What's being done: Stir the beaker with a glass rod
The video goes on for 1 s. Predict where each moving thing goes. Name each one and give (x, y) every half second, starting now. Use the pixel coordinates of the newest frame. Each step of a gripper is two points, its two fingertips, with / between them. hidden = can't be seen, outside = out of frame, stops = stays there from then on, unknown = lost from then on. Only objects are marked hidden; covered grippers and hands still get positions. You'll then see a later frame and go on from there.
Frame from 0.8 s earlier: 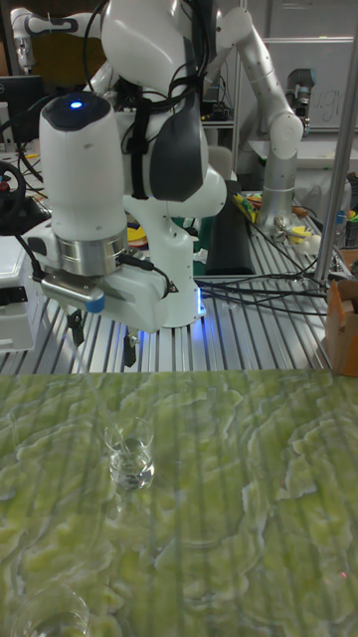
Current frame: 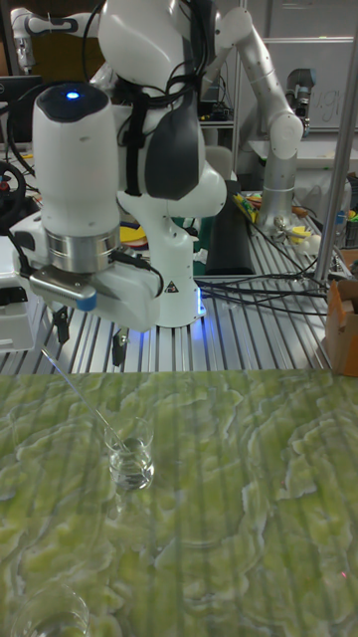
robot gripper: (64, 343)/(117, 365) (55, 342)/(108, 364) (48, 343)/(101, 364)

